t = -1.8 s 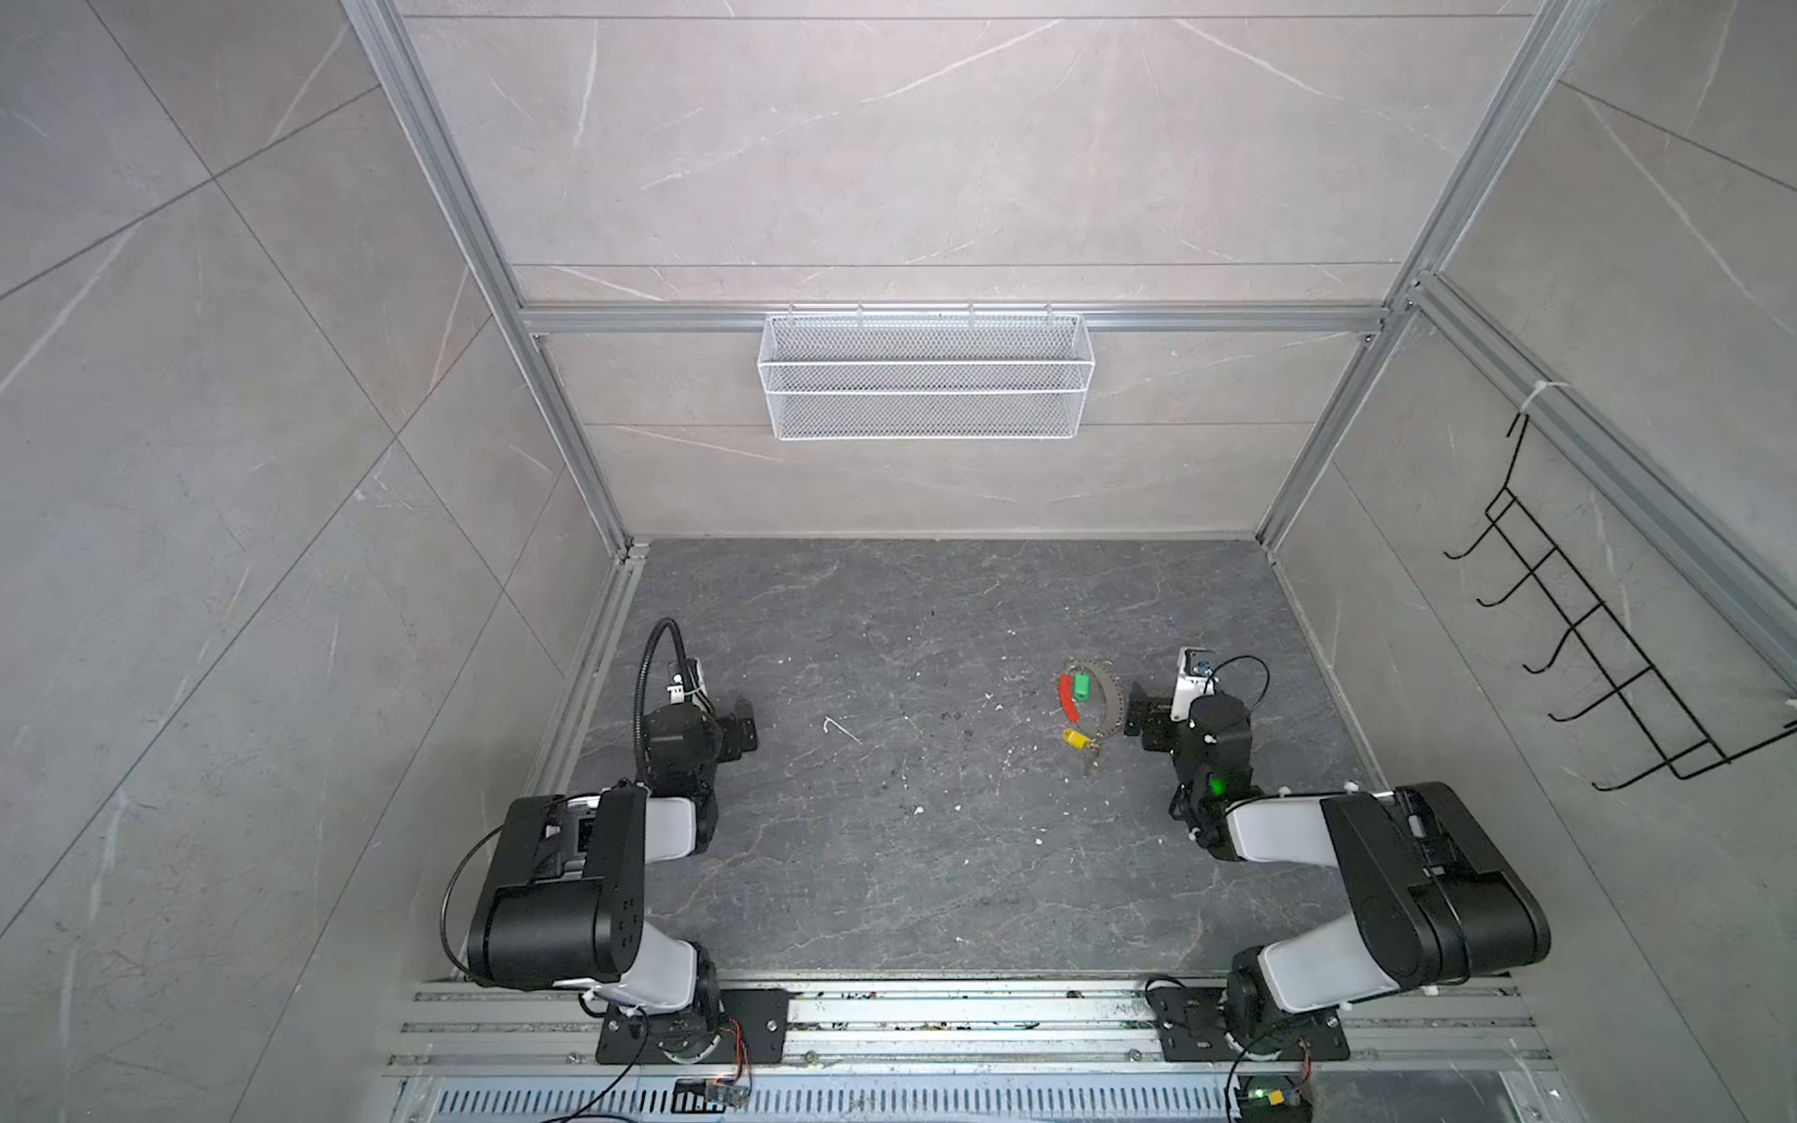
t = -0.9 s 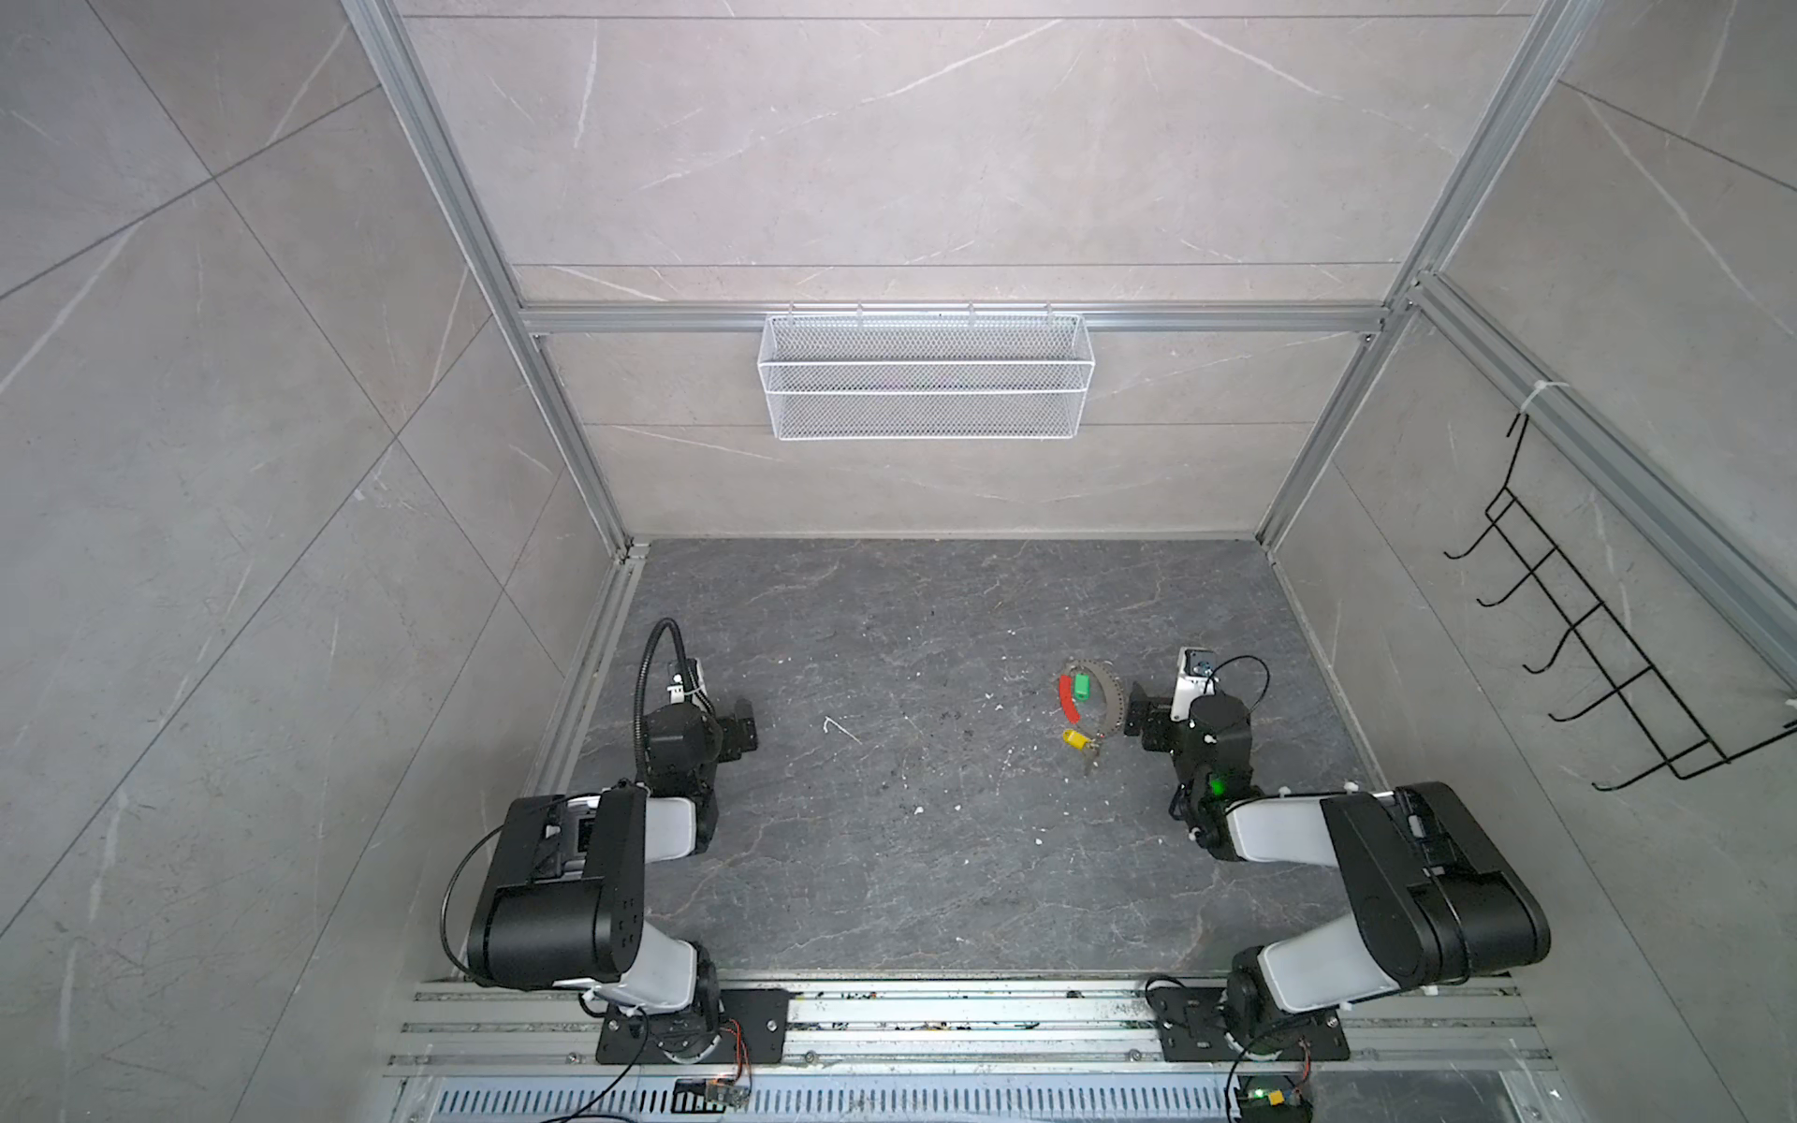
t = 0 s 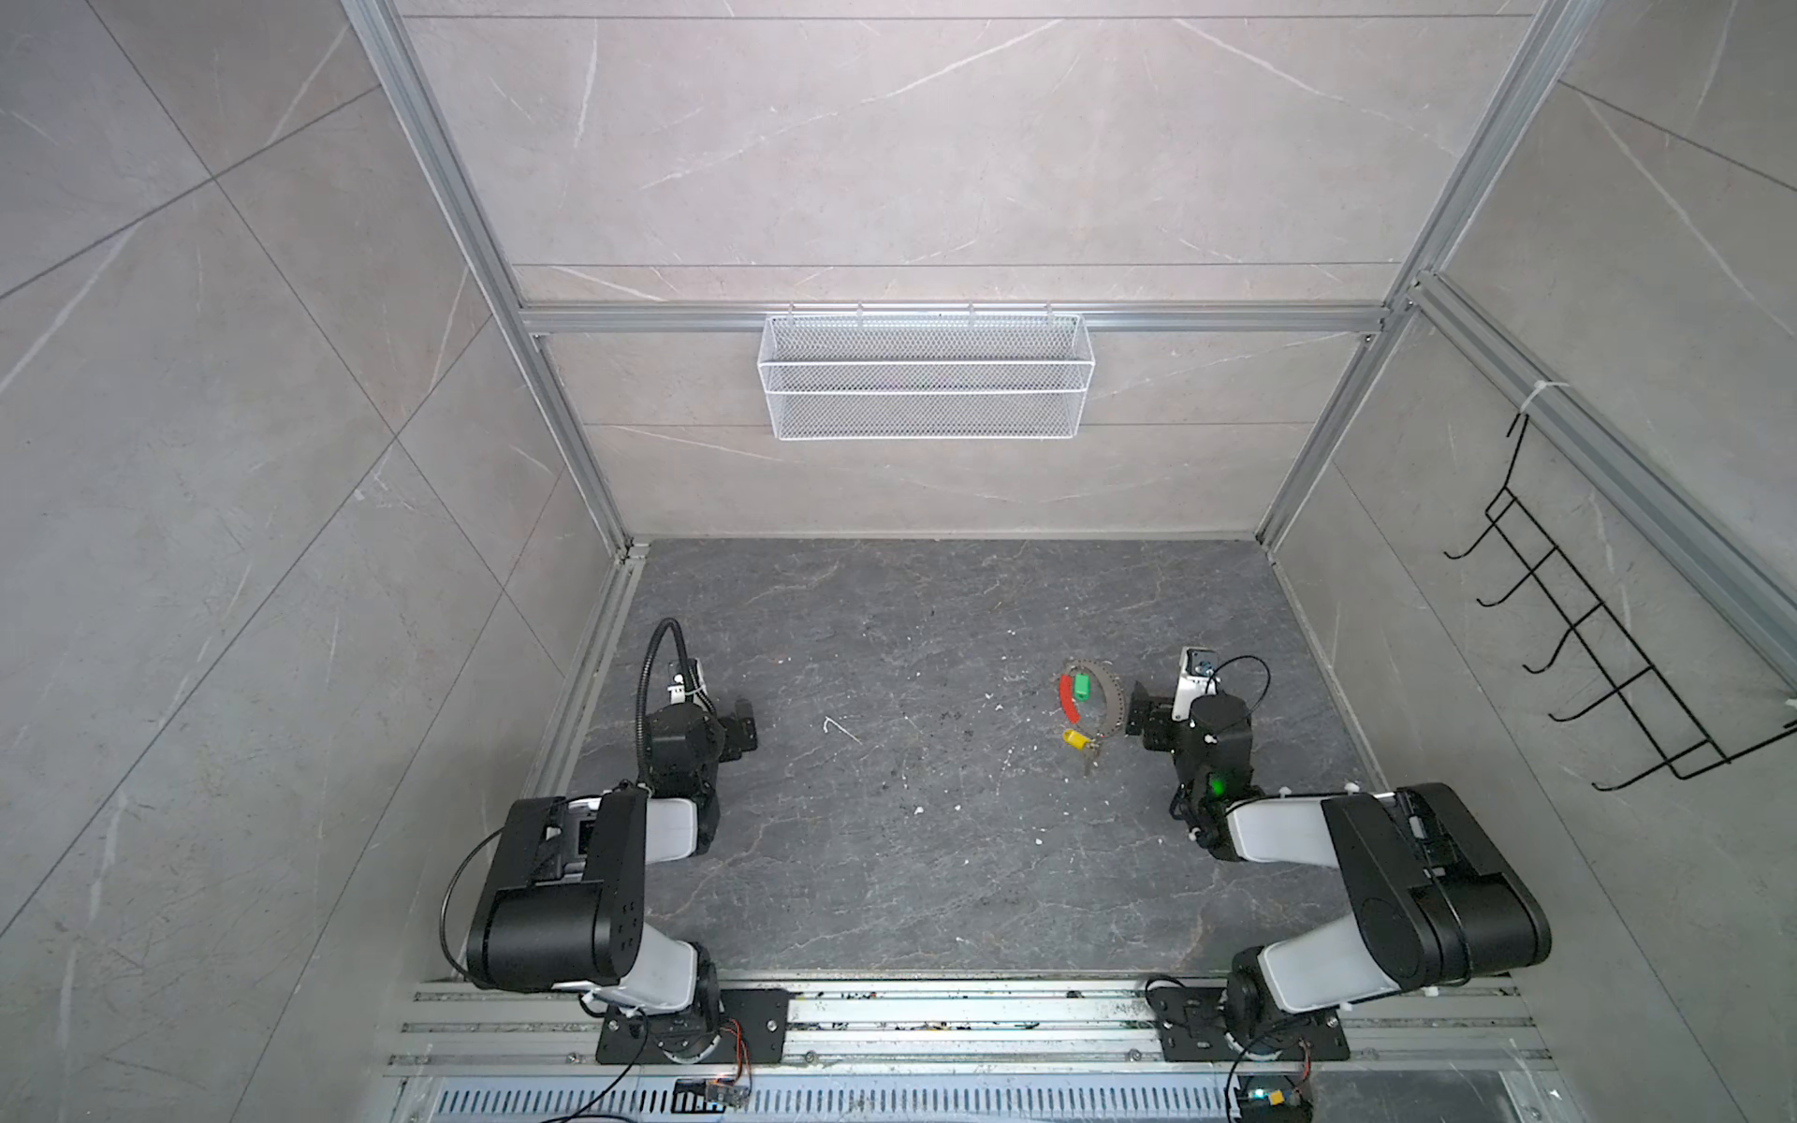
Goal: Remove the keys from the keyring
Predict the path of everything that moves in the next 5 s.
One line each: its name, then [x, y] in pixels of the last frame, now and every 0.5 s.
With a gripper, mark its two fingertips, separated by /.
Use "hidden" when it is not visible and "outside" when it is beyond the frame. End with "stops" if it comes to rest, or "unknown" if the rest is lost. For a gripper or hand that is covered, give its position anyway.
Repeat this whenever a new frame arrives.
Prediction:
metal keyring with red grip: [1089, 705] [1089, 705] [1089, 705] [1089, 705] [1089, 705] [1089, 705] [1089, 705] [1087, 702] [1075, 703] [1032, 723] [989, 743]
yellow-capped key: [1078, 741] [1078, 741] [1078, 741] [1078, 741] [1078, 741] [1078, 741] [1078, 741] [1076, 739] [1064, 735] [1022, 734] [980, 733]
robot's left gripper: [674, 709]/[741, 700] [669, 688]/[741, 675] [718, 636]/[776, 623] [726, 662]/[758, 620] [807, 660]/[834, 632] [843, 676]/[871, 660] [850, 686]/[877, 669] [850, 686]/[878, 670] [859, 688]/[890, 672] [891, 666]/[911, 662] [932, 682]/[940, 687]
robot's right gripper: [1138, 686]/[1205, 691] [1138, 667]/[1206, 671] [1198, 603]/[1263, 644] [1138, 651]/[1186, 671] [1118, 683]/[1157, 699] [1093, 719]/[1115, 726] [1096, 722]/[1110, 725] [1101, 727]/[1103, 727] [1083, 700]/[1083, 700] [1019, 688]/[1019, 688] [987, 692]/[987, 692]

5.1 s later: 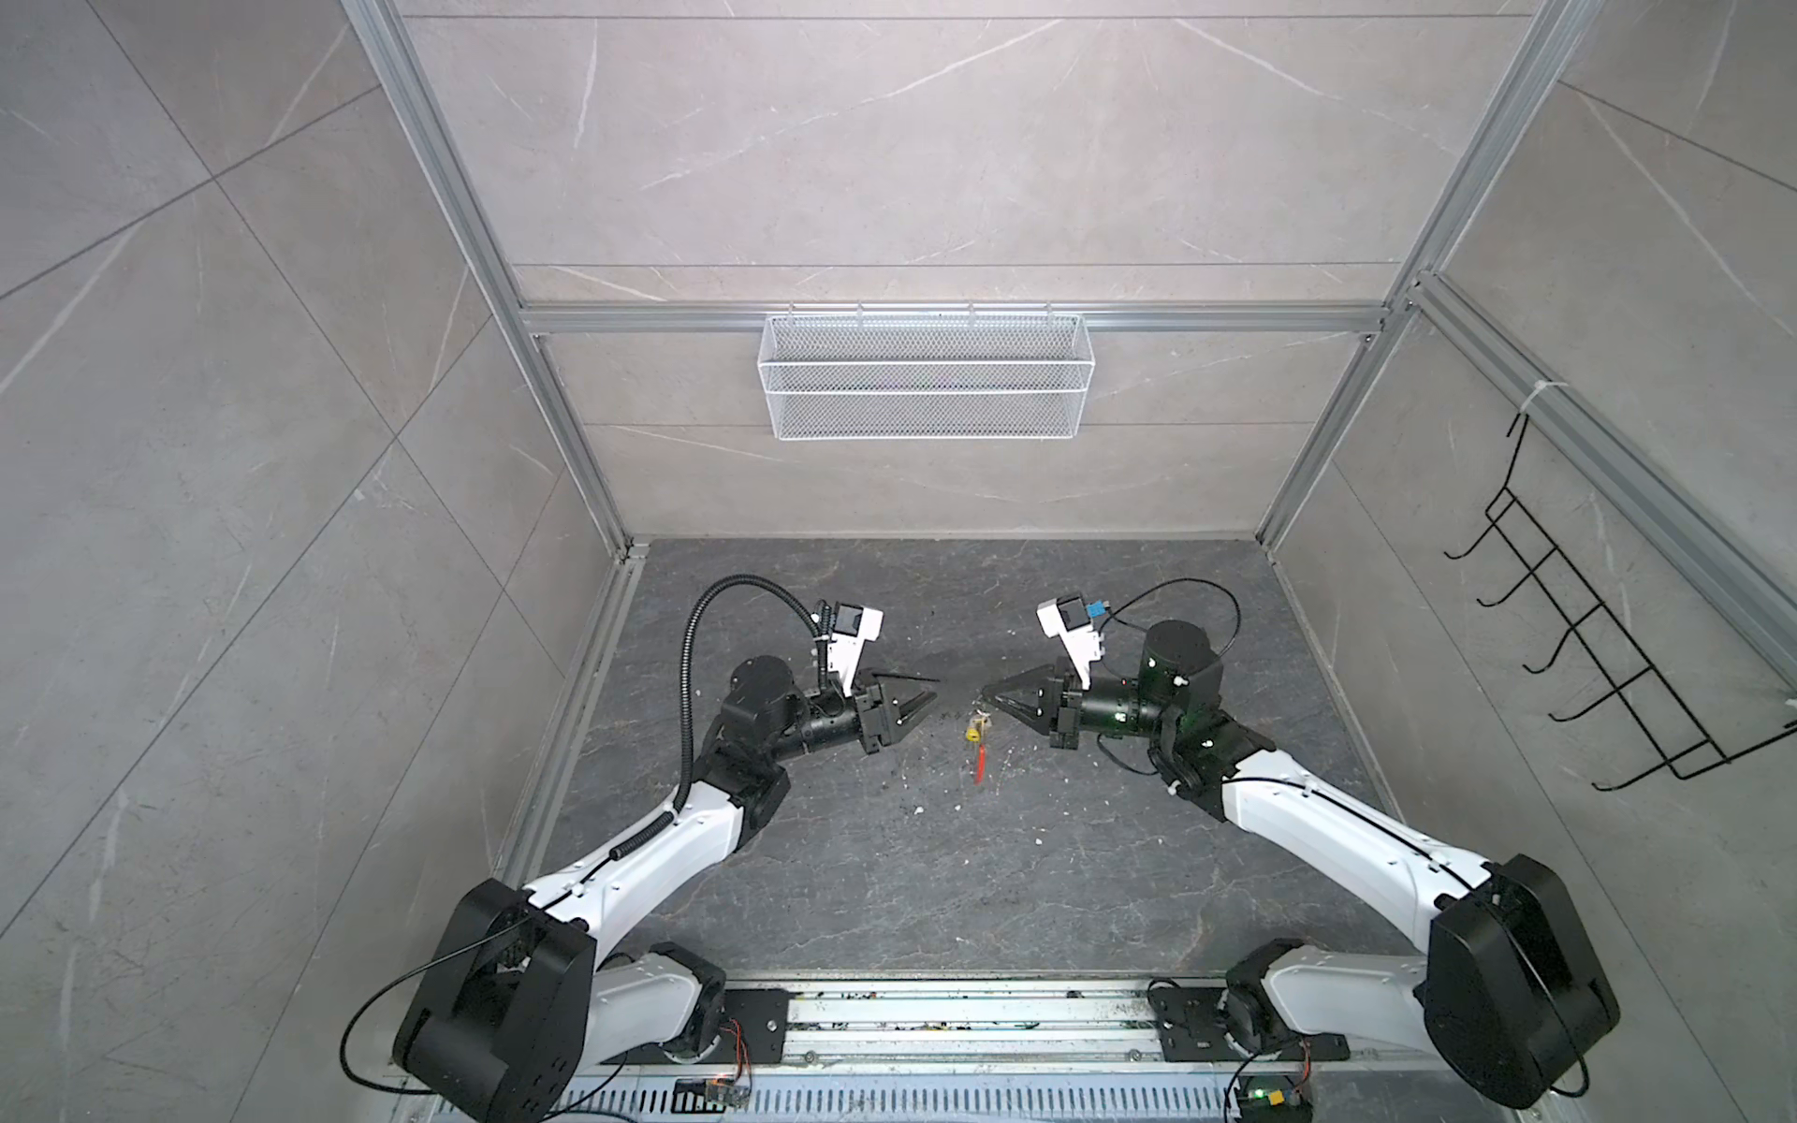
robot's left gripper: [942, 688]/[948, 694] [961, 711]/[965, 718] [969, 719]/[971, 725] [973, 724]/[974, 729] stops

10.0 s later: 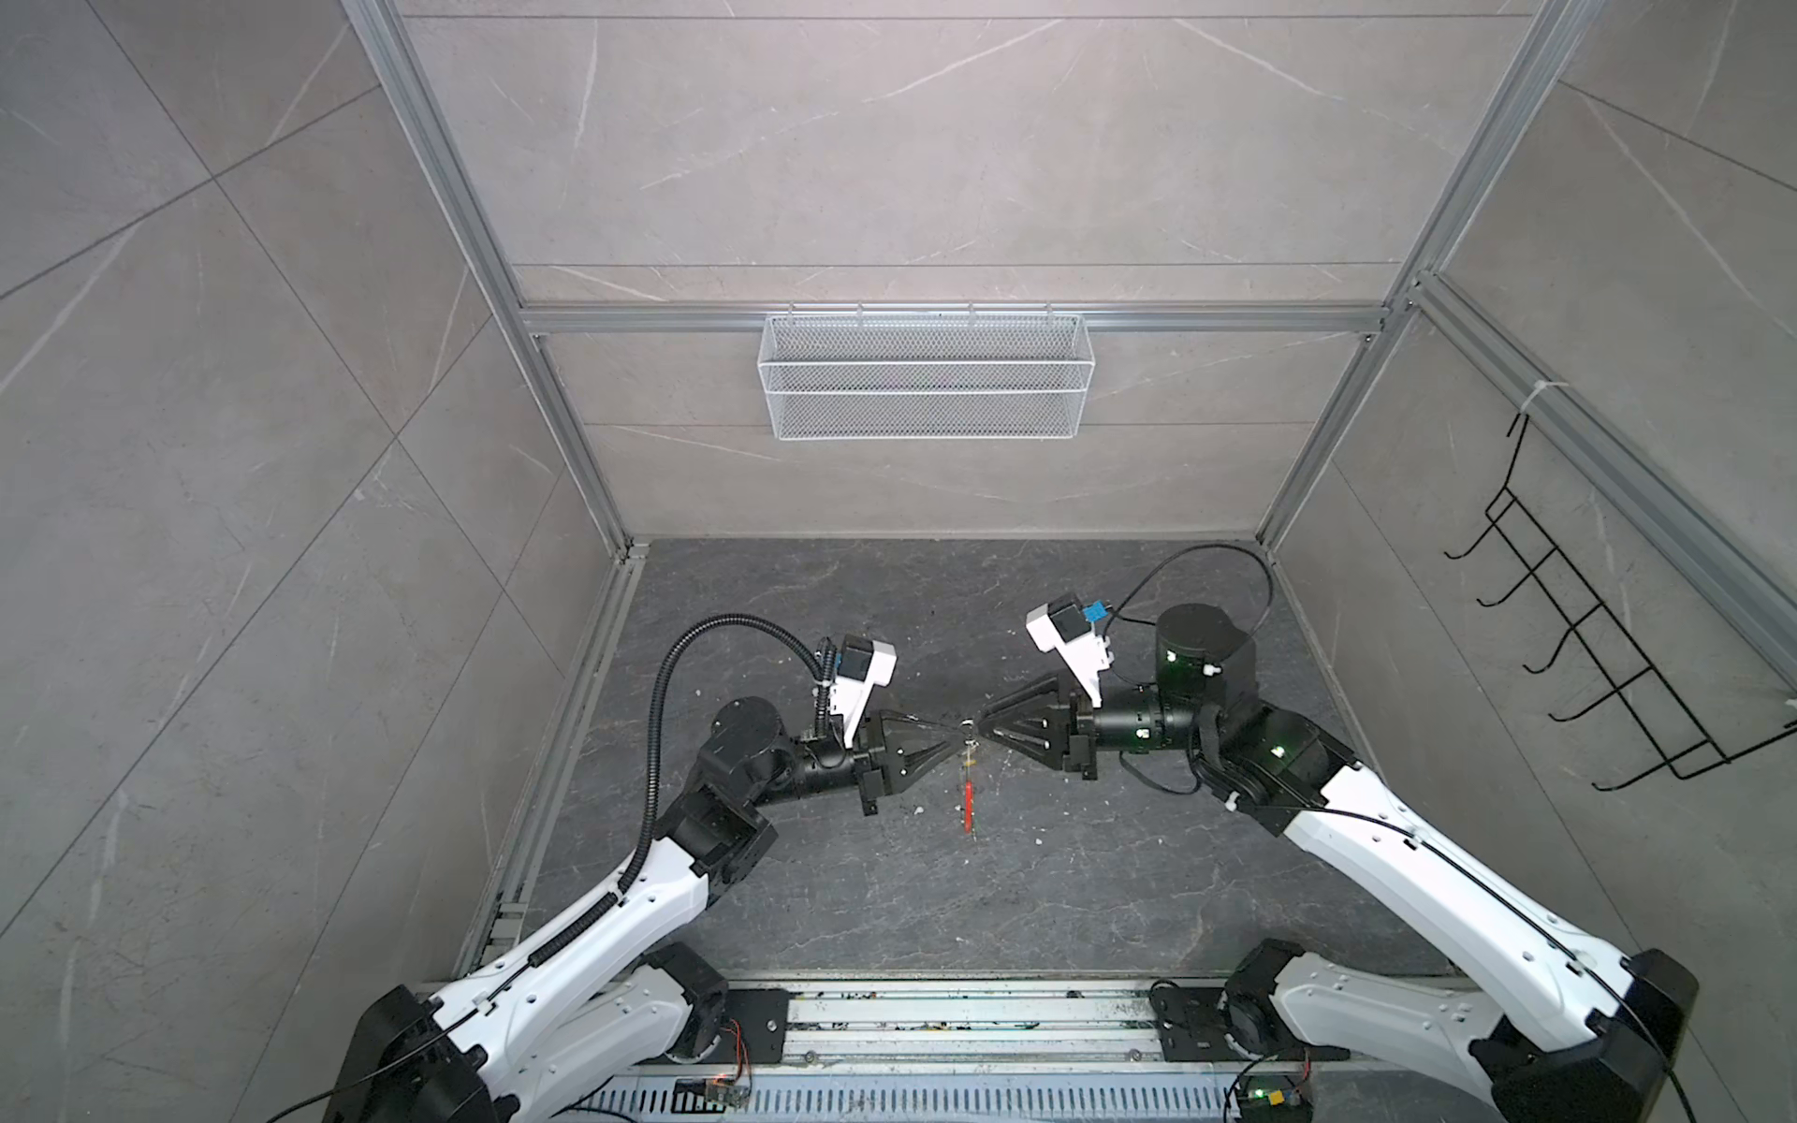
metal keyring with red grip: [969, 786] [946, 766] [963, 780] [963, 797] [963, 800] [963, 802] [956, 799] [943, 795] [915, 792] [915, 797] [932, 828]
yellow-capped key: [969, 761] [946, 747] [960, 761] [963, 778] [965, 778] [968, 778] [959, 780] [941, 780] [924, 792] [935, 789] [949, 802]
green-capped key: hidden [938, 797] hidden hidden hidden [949, 842] [942, 832] [935, 834] [932, 842] [910, 831] [942, 855]
robot's left gripper: [962, 737]/[962, 738] [940, 723]/[940, 724] [952, 736]/[952, 737] [960, 751]/[960, 752] [960, 752]/[960, 753] [956, 755]/[956, 756] [952, 757]/[952, 758] [951, 746]/[951, 747] [951, 734]/[951, 736] [936, 729]/[938, 744] [921, 715]/[934, 743]
robot's right gripper: [979, 729]/[982, 716] [996, 728]/[1000, 708] [980, 769]/[982, 739] [967, 782]/[969, 752] [964, 774]/[964, 765] [969, 768]/[969, 767] [964, 768]/[964, 767] [942, 774]/[942, 773] [923, 783]/[923, 782] [934, 780]/[934, 779] [948, 792]/[948, 792]

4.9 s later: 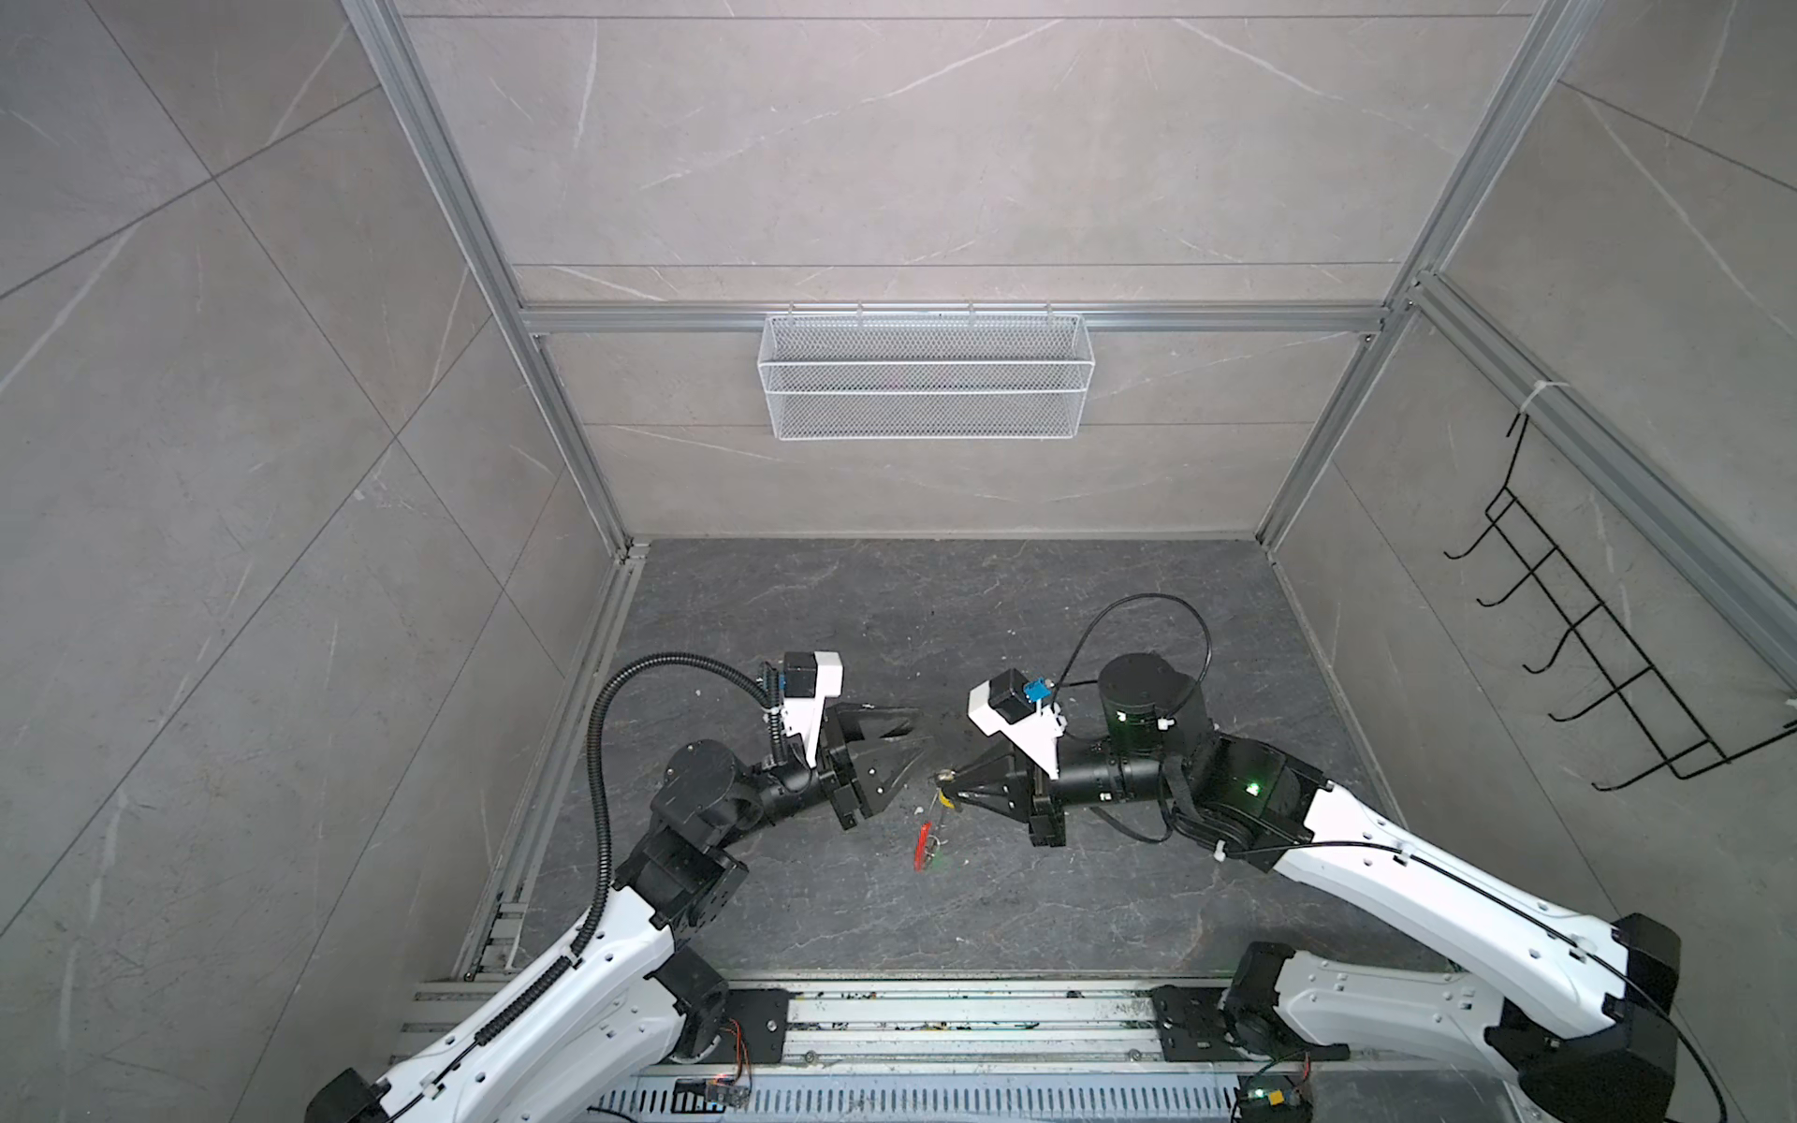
metal keyring with red grip: [927, 823] [955, 851] [946, 842] [938, 834] [943, 844] [951, 843] [941, 833] [940, 833] [943, 834] [949, 823] [949, 803]
green-capped key: [935, 848] [971, 884] [961, 869] [950, 854] [948, 871] [949, 874] [947, 857] hidden hidden hidden hidden
robot's left gripper: [923, 715]/[935, 742] [918, 735]/[931, 765] [928, 759]/[934, 795] [939, 770]/[944, 797] [943, 780]/[945, 802] [947, 782]/[948, 801] [947, 791]/[947, 792] [939, 786]/[939, 788] [938, 784]/[939, 786] [937, 776]/[937, 778] [931, 753]/[931, 755]

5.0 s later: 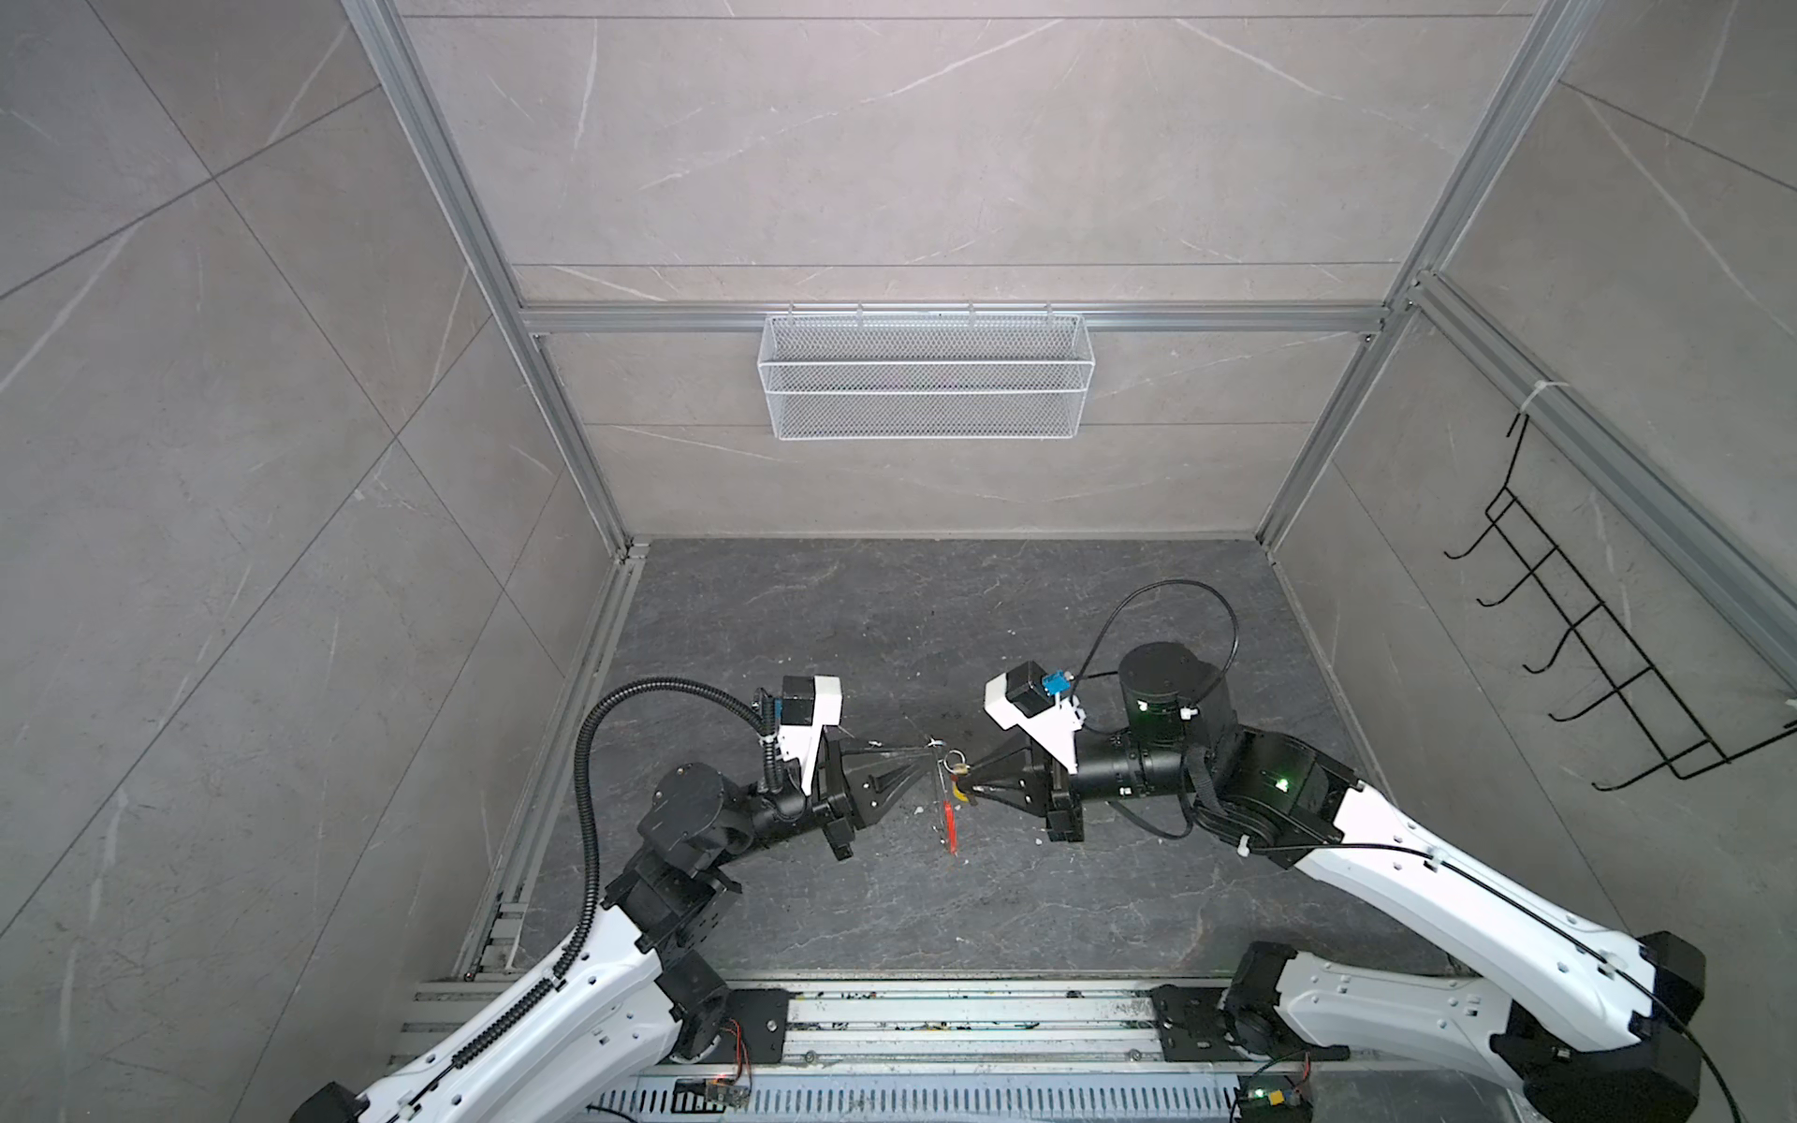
metal keyring with red grip: [949, 803] [935, 792] [933, 786] [927, 780] [931, 780] [935, 776] [937, 765] [940, 761] stops
yellow-capped key: [960, 792] [949, 780] [945, 778] [947, 766] [951, 756] [954, 750] [960, 740] [965, 729] [968, 721] [971, 710] [975, 704]
robot's left gripper: [931, 753]/[931, 755] [923, 741]/[924, 742] [922, 737]/[923, 738] [918, 733]/[919, 734] [918, 733]/[919, 734] [919, 729]/[920, 730] [921, 722]/[922, 723] [922, 718]/[924, 719] [924, 715]/[925, 716] [928, 707]/[929, 707] [934, 704]/[935, 704]
robot's right gripper: [959, 783]/[959, 782] [949, 772]/[949, 771] [943, 769]/[943, 769] [943, 756]/[943, 756] [949, 744]/[950, 743] [953, 739]/[954, 738] [956, 730]/[957, 729] [961, 721]/[961, 720] [964, 715]/[964, 714] [966, 702]/[966, 701] [970, 698]/[970, 697]

